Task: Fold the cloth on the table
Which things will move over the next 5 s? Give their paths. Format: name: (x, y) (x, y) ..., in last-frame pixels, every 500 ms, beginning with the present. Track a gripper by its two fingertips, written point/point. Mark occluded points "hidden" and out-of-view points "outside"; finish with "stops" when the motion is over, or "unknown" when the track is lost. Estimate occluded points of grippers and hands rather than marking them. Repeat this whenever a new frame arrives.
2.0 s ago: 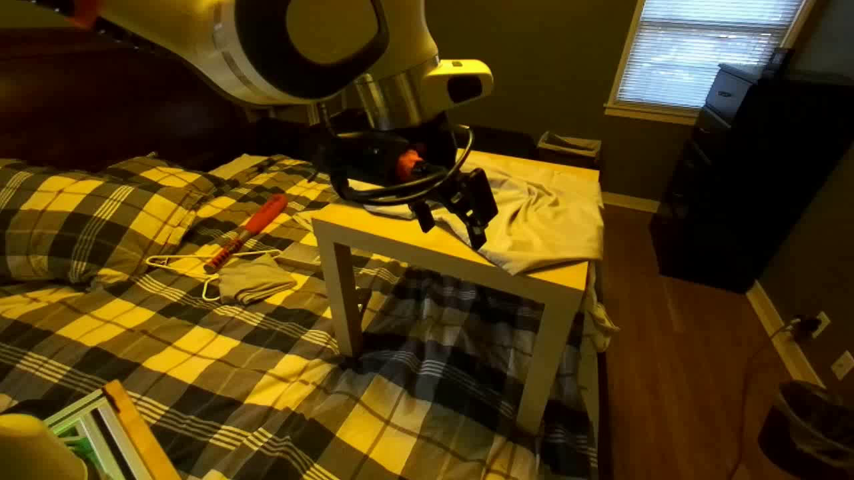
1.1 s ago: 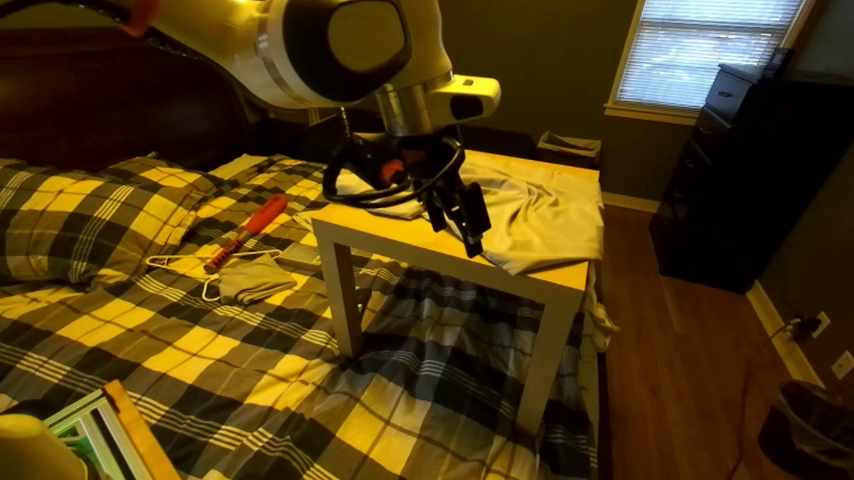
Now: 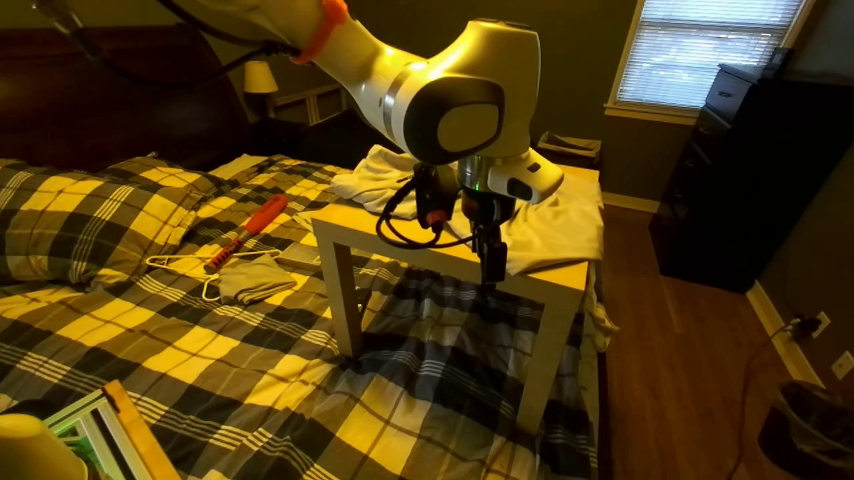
light grey cloth: (490, 208) (490, 208) (490, 208) (490, 208) (490, 207) (491, 207) (489, 205) (483, 210) (474, 219) (473, 222) (474, 215)
gripper: (488, 290)/(478, 254) (491, 273)/(490, 234) (498, 280)/(503, 240) (504, 280)/(508, 252) (513, 276)/(516, 251) (518, 274)/(519, 266) (527, 266)/(528, 256) (541, 249)/(541, 248) (579, 290)/(579, 290) (564, 270)/(563, 269) (528, 192)/(527, 192)

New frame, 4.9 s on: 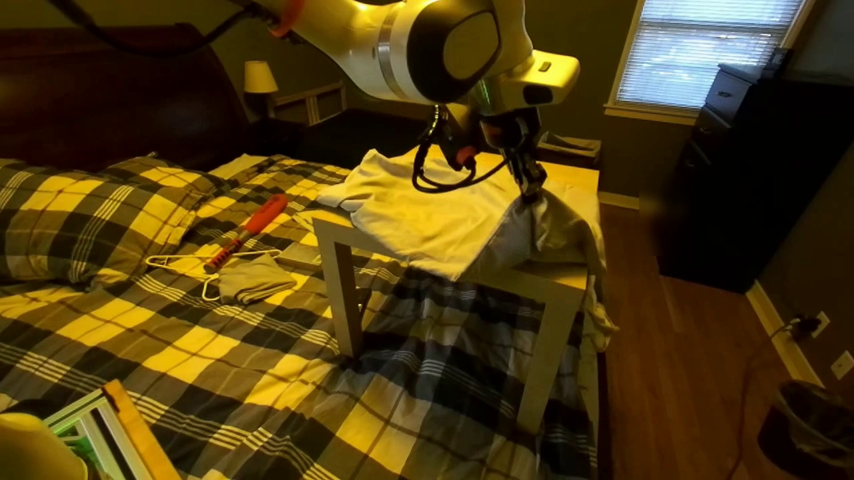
light grey cloth: (474, 217) (479, 202) (480, 194) (483, 191) (483, 188) (479, 195) (472, 195) stops
gripper: (531, 202)/(531, 201) (531, 147)/(531, 147) (535, 147)/(535, 147) (552, 141)/(552, 140) (565, 144)/(564, 143) (573, 169)/(573, 168) (585, 153)/(577, 139) (572, 120)/(555, 104) (539, 113)/(517, 95) (496, 138)/(473, 118) (486, 145)/(463, 125)

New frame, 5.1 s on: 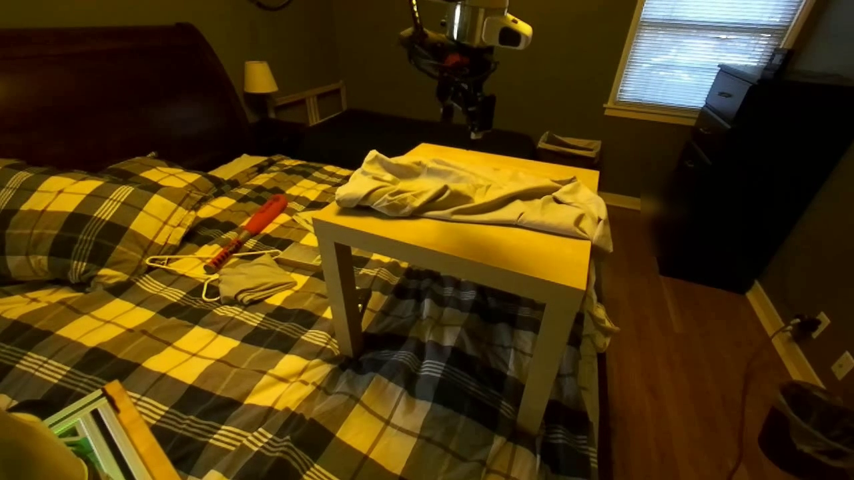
gripper: (471, 149)/(448, 129) (419, 139)/(397, 113) (395, 135)/(377, 101) (377, 161)/(360, 128) (363, 189)/(355, 152) (344, 217)/(341, 180) (328, 202)/(325, 169) (343, 205)/(339, 178) (348, 213)/(345, 195) (353, 195)/(353, 194) (363, 192)/(362, 192)

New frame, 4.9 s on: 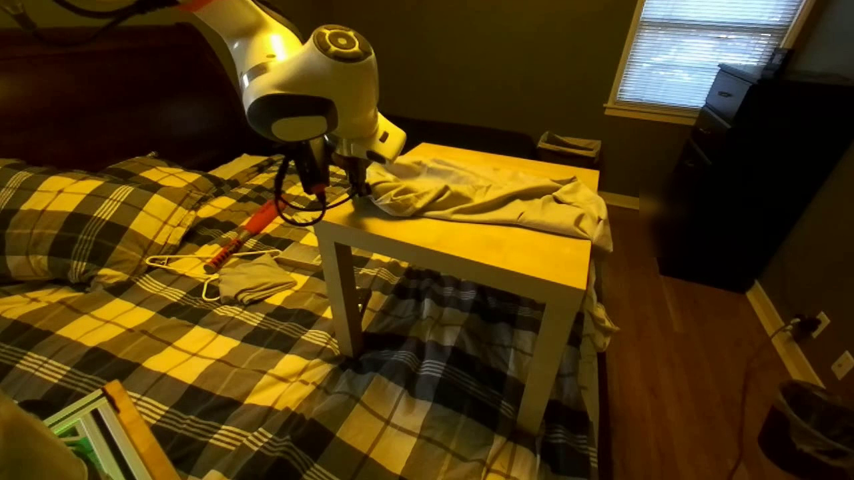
light grey cloth: (478, 195) (480, 195) (470, 187) (451, 182) (454, 186) (456, 187) (459, 189) (463, 191) stops
gripper: (357, 192)/(357, 192) (377, 166)/(377, 166) (372, 134)/(372, 134) (330, 122)/(329, 122) (339, 128)/(339, 128) (341, 127)/(340, 127) (353, 121)/(353, 121) (377, 127)/(377, 127) (374, 144)/(374, 144) (385, 134)/(375, 133) (449, 75)/(425, 76)

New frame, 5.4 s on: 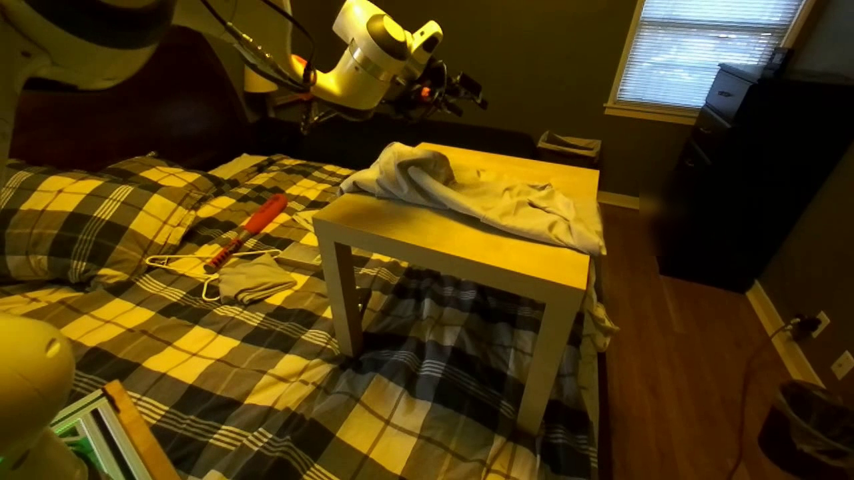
gripper: (486, 105)/(463, 113) (484, 116)/(463, 125) (485, 129)/(465, 140) (480, 161)/(460, 163) (468, 172)/(453, 167) (460, 184)/(451, 181) (451, 185)/(450, 185) (450, 169)/(450, 169) (448, 140)/(448, 140) (457, 148)/(457, 148) (460, 162)/(459, 161)

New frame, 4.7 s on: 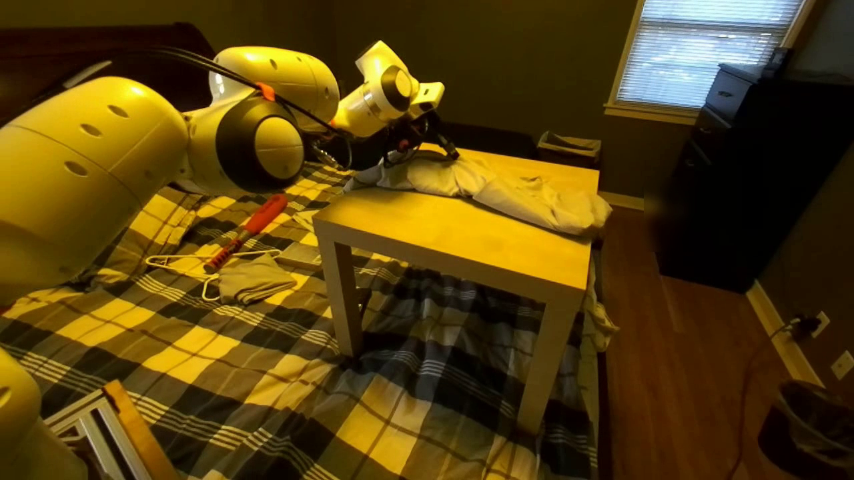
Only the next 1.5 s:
gripper: (458, 156)/(458, 156) (463, 158)/(460, 155) (490, 99)/(480, 98) (512, 72)/(492, 85)

